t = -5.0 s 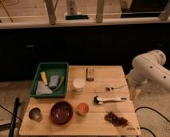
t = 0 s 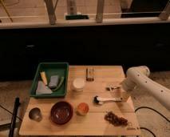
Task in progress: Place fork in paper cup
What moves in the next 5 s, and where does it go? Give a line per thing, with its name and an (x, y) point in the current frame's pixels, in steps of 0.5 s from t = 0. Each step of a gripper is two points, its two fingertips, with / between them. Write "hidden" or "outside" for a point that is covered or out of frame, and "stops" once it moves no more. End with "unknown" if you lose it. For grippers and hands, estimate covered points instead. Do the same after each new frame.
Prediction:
robot's right gripper: (124, 101)/(121, 86) (124, 102)/(121, 87) (125, 101)/(121, 86) (124, 98)/(119, 84) (122, 97)/(117, 83) (122, 97)/(116, 83) (120, 94)/(116, 86) (118, 91)/(117, 89) (117, 90)/(117, 90) (117, 90)/(117, 90) (117, 86)/(117, 85)

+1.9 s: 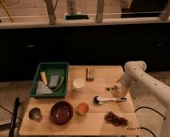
metal fork: (116, 88) (116, 88) (116, 88) (116, 89) (117, 89) (116, 88) (116, 85) (114, 84) (109, 84) (105, 83) (101, 82)
robot's right gripper: (123, 97)/(118, 83) (122, 97)/(116, 83) (120, 95)/(116, 85) (118, 91)/(117, 89) (117, 90)/(117, 90) (117, 91)/(117, 90) (117, 87)/(117, 86) (116, 85)/(115, 84) (113, 85)/(113, 84) (107, 85)/(107, 84) (103, 85)/(103, 84)

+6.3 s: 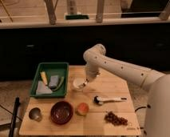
metal fork: (89, 80) (88, 80) (86, 79) (84, 79) (83, 79) (82, 80) (81, 80) (81, 81) (81, 81) (81, 81) (83, 80)
robot's right gripper: (90, 82)/(89, 81) (86, 81)/(85, 80) (83, 81)/(83, 81) (82, 81)/(82, 81) (82, 82)/(81, 81) (82, 82)/(81, 81) (80, 83)/(80, 82) (80, 83)/(79, 82) (84, 84)/(77, 80) (87, 86)/(74, 77) (87, 86)/(73, 77)

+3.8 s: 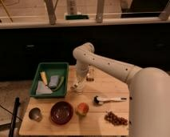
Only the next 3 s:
metal fork: (80, 81) (81, 81) (82, 80) (84, 79) stops
white paper cup: (79, 86) (79, 85) (79, 85) (80, 84) (79, 83) stops
robot's right gripper: (82, 83)/(78, 81) (86, 86)/(75, 78) (87, 86)/(73, 77) stops

